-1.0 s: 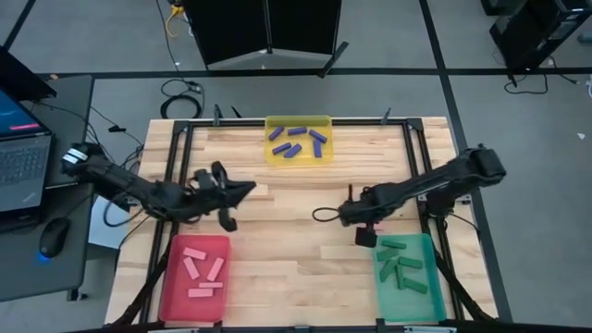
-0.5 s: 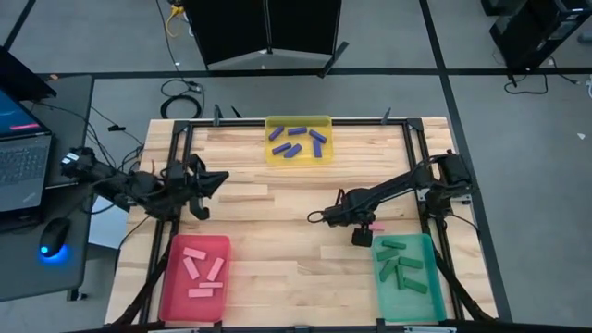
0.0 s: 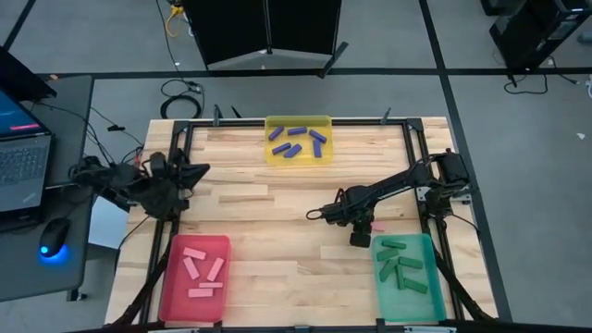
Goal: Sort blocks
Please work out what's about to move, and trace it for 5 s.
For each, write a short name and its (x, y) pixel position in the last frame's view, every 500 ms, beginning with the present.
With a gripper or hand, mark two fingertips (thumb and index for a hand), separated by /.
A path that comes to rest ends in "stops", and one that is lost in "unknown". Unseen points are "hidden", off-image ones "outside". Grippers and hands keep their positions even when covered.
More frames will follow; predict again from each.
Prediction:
pink block: (374, 227) (321, 234) (269, 241) (216, 249) (203, 260) stops
robot's left gripper: (211, 167)/(211, 168) (203, 169)/(203, 170) (203, 176)/(203, 177) (203, 178)/(203, 179) (204, 181)/(204, 182) (212, 186)/(212, 187) (218, 189)/(218, 190) (219, 189)/(219, 190) (229, 203)/(229, 203) stops
robot's right gripper: (365, 228)/(366, 222) (334, 224)/(336, 218) (254, 232)/(255, 224) (206, 254)/(207, 246) (203, 260)/(203, 238) (275, 214)/(275, 213) (341, 195)/(341, 195) (352, 194)/(352, 194) (363, 191)/(363, 191) (368, 189)/(368, 188) (369, 189)/(368, 187)

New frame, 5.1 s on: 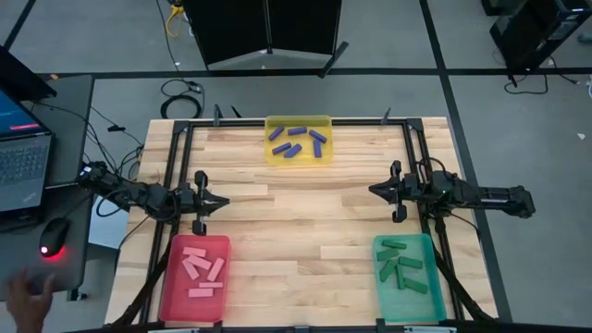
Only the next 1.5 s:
human hand: (52, 275)/(24, 269) (66, 242)/(39, 236) (64, 243)/(41, 234) (64, 245)/(43, 231)

